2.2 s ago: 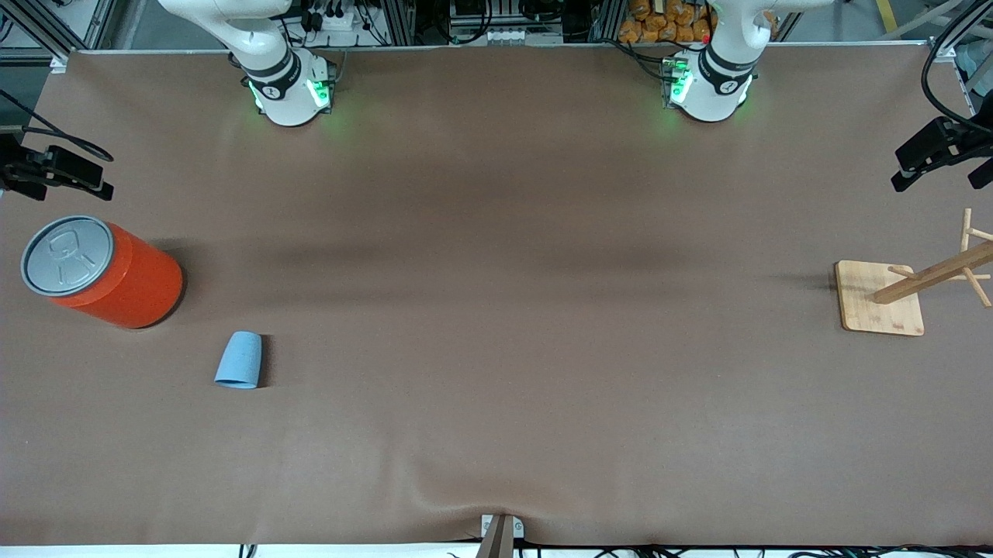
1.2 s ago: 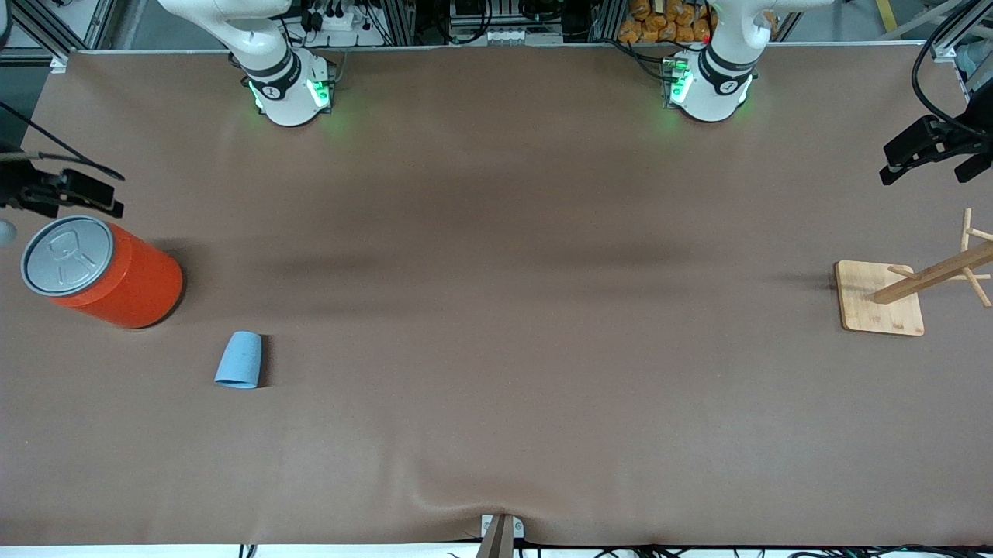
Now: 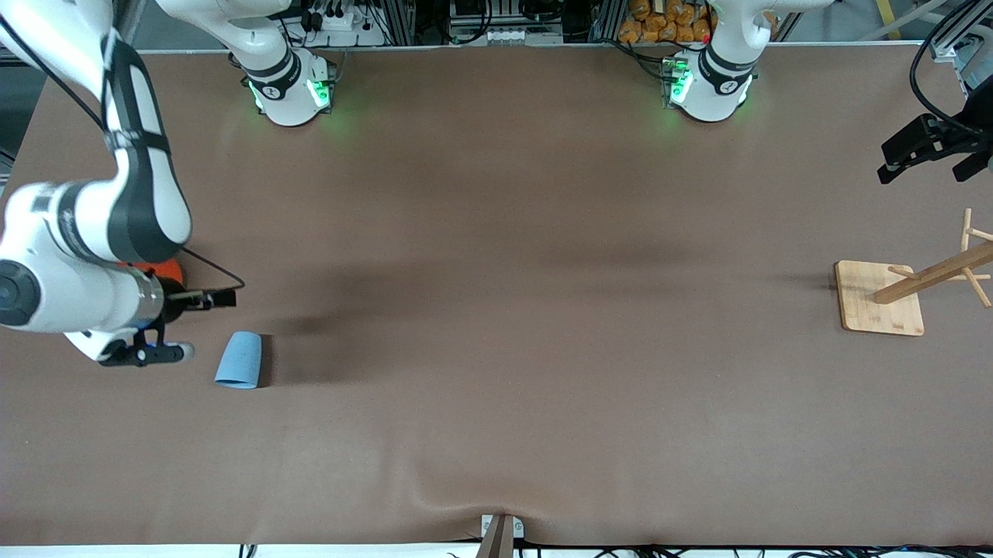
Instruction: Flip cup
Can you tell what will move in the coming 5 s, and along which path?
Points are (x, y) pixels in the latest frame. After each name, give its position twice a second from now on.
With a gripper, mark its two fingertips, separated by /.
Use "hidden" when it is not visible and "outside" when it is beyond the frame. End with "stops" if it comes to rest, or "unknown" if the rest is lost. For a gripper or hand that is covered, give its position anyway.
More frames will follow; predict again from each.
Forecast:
light blue cup: (239, 360) (239, 360) (239, 360) (242, 358) (296, 334) (405, 287) (488, 255) (505, 265) (523, 274) stops
robot's left gripper: (883, 179)/(953, 176) (883, 180)/(952, 177) (881, 178)/(949, 175) (879, 179)/(947, 176) (878, 180)/(947, 177) (875, 182)/(941, 179) (861, 187)/(925, 185) (847, 201)/(908, 200) (830, 207)/(886, 206) (813, 217)/(866, 217) (794, 225)/(843, 226)
robot's right gripper: (182, 304)/(231, 301) (198, 346)/(242, 341) (211, 366)/(254, 361) (225, 366)/(259, 362) (273, 347)/(308, 336) (414, 300)/(441, 275) (496, 273)/(507, 245) (533, 289)/(536, 263) (532, 294)/(530, 269) (533, 289)/(533, 260) (532, 279)/(536, 251)

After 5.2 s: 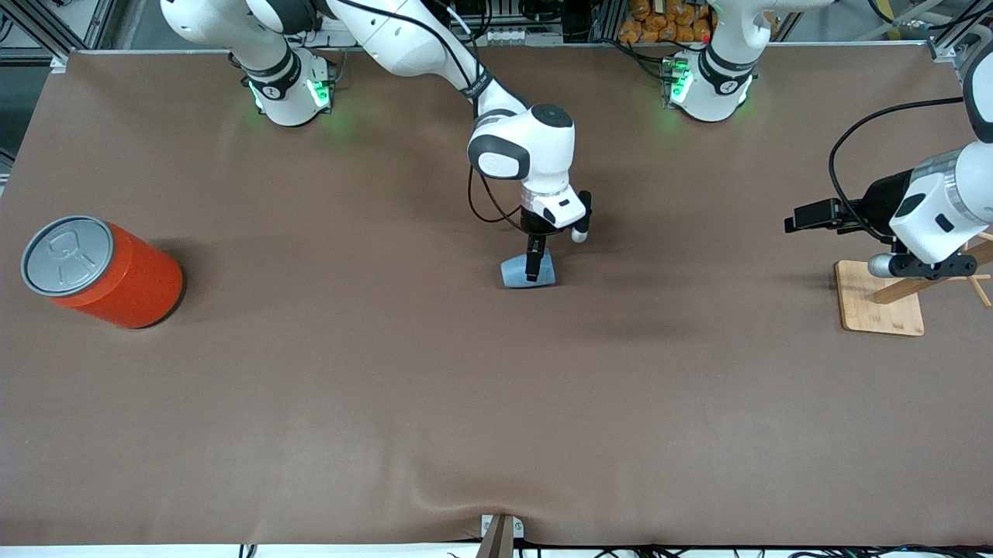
robot's left gripper: (788, 227)/(836, 228) (784, 229)/(831, 230) (749, 241)/(787, 243) (696, 264)/(722, 260) (628, 275)/(650, 271) (594, 276)/(611, 277) (562, 269)/(578, 271) (544, 267)/(560, 269) (537, 279)/(552, 281) (531, 278)/(538, 278) (534, 281)/(536, 281)
robot's right gripper: (532, 280)/(537, 252) (525, 270)/(537, 240) (483, 266)/(509, 235) (393, 264)/(435, 235) (253, 243)/(313, 226) (144, 240)/(206, 237) (134, 254)/(192, 252) (86, 239)/(142, 236) (96, 237)/(152, 236) (76, 218)/(141, 216) (49, 193)/(115, 190)

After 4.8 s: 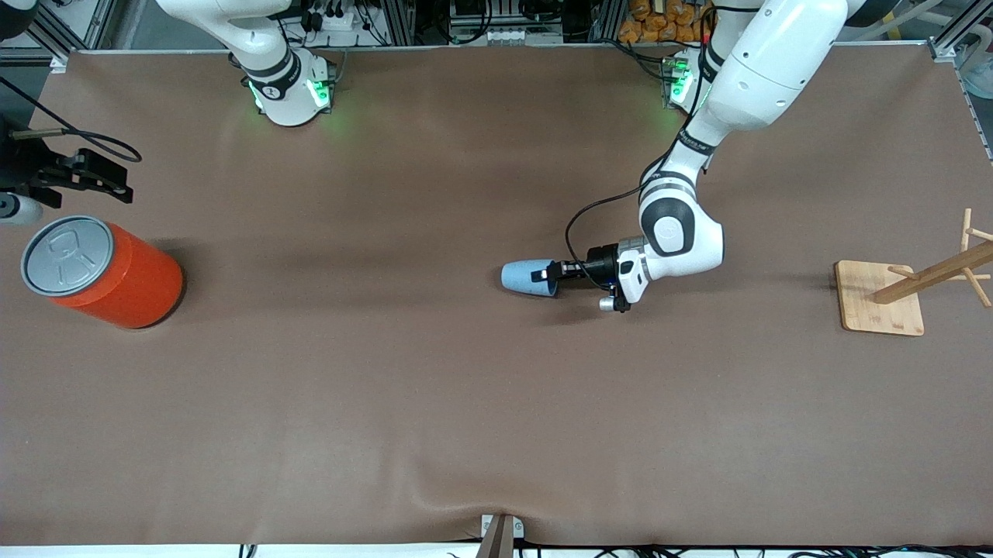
light blue cup: (529, 277) (541, 287) (592, 294) (694, 298) (750, 299) (737, 295) (724, 290) stops
robot's left gripper: (532, 278)/(534, 278) (538, 290)/(539, 290) (579, 292)/(580, 292) (697, 300)/(700, 300) (755, 297)/(758, 297) (717, 289)/(720, 289) (712, 291)/(715, 291) (702, 294)/(727, 293) (711, 292)/(755, 291) (745, 294)/(795, 292) (761, 296)/(814, 293)
robot's right gripper: (62, 201)/(128, 197) (36, 186)/(102, 184) (43, 181)/(109, 183) (51, 185)/(114, 186) (29, 183)/(93, 186) (43, 186)/(105, 187) stops

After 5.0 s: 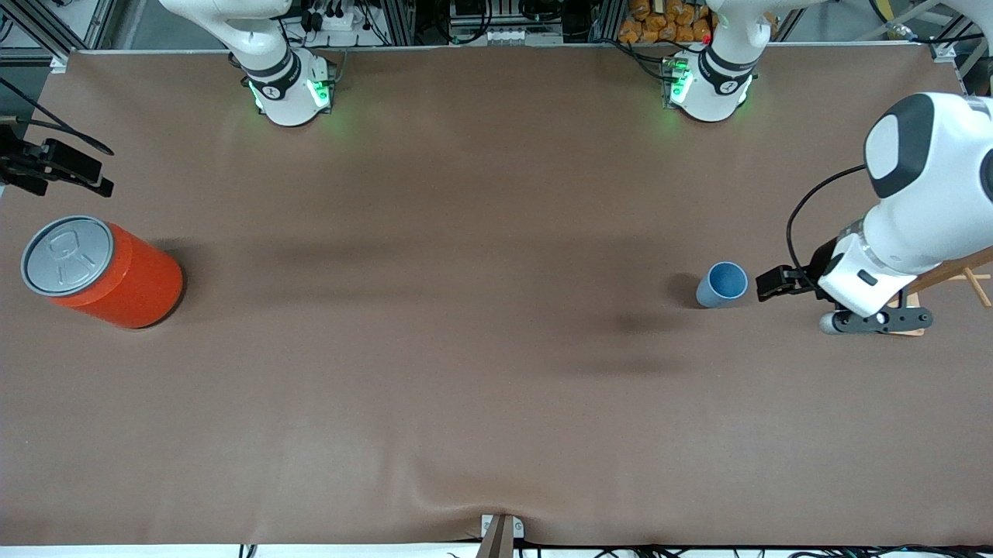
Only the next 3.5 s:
robot's left gripper: (762, 296)/(815, 293) (833, 264)/(893, 258) (889, 218)/(955, 212) (895, 213)/(961, 206) (913, 193)/(980, 185) (877, 191)/(941, 183) stops

